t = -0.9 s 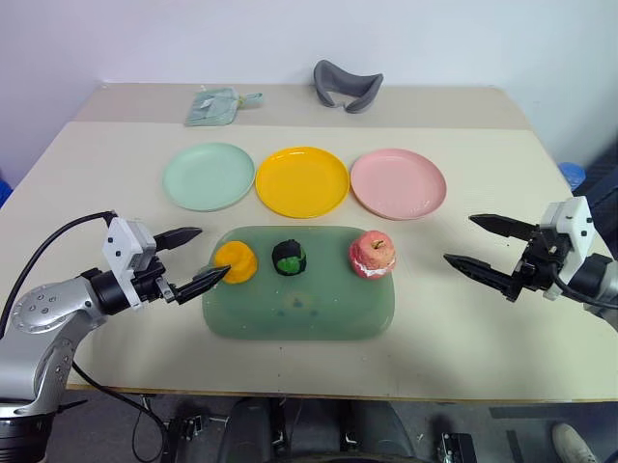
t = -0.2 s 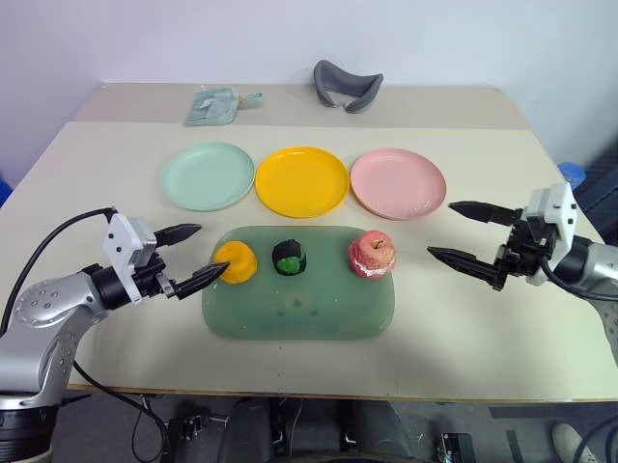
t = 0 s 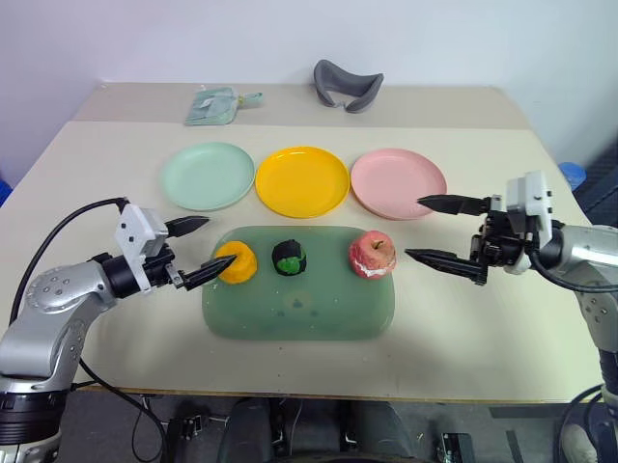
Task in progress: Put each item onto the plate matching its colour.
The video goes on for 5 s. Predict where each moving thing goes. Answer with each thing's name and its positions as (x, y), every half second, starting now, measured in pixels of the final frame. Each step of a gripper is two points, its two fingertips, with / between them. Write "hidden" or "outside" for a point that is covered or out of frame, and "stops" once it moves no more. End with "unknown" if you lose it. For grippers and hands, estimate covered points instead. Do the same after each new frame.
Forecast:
yellow cake: (235, 261) (235, 261) (238, 264) (240, 227) (265, 201) (290, 175) (296, 167) (303, 169) stops
black and green sushi roll: (289, 258) (289, 258) (289, 258) (289, 258) (289, 258) (289, 258) (285, 258) (291, 255) (292, 252) (241, 187) (204, 156)
left gripper: (210, 219)/(238, 256) (223, 231)/(247, 262) (228, 253)/(250, 286) (230, 219)/(252, 239) (253, 193)/(278, 209) (276, 167)/(304, 179) (279, 156)/(310, 177) (274, 203)/(292, 241) (289, 230)/(301, 263) (236, 178)/(255, 195) (194, 150)/(220, 158)
right gripper: (416, 201)/(405, 251) (366, 203)/(365, 255) (366, 205)/(365, 258) (364, 199)/(361, 251) (371, 172)/(354, 215) (378, 146)/(346, 179) (391, 164)/(357, 196) (426, 215)/(398, 253) (439, 226)/(411, 264) (438, 208)/(407, 246) (402, 167)/(371, 208)

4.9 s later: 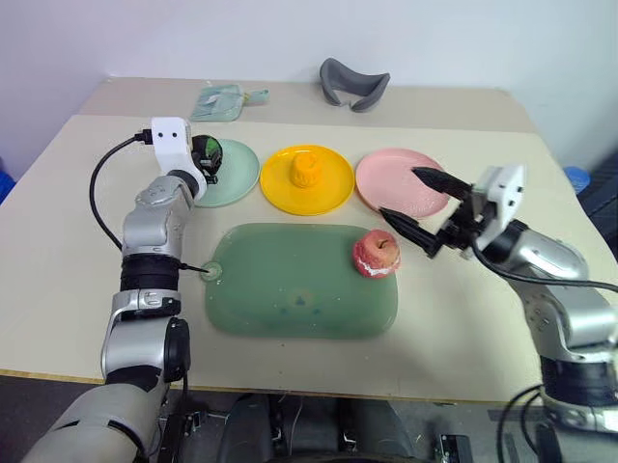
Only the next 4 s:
black and green sushi roll: (205, 152) (204, 172) stops
red apple: (376, 254) (376, 254) (376, 254) (376, 254) (376, 249) (378, 225) (380, 206) (381, 188) (384, 180)
left gripper: (194, 147)/(220, 155) (193, 165)/(220, 171) (219, 189)/(240, 212) (246, 212)/(260, 253) (258, 232)/(270, 281) (250, 213)/(273, 253) (242, 205)/(271, 239) (234, 199)/(269, 230) (224, 204)/(260, 234)
right gripper: (411, 169)/(379, 208) (364, 159)/(340, 205) (367, 184)/(345, 227) (370, 210)/(350, 248) (373, 222)/(354, 256) (378, 201)/(359, 226) (398, 171)/(374, 194) (422, 138)/(390, 162) (440, 151)/(408, 180)

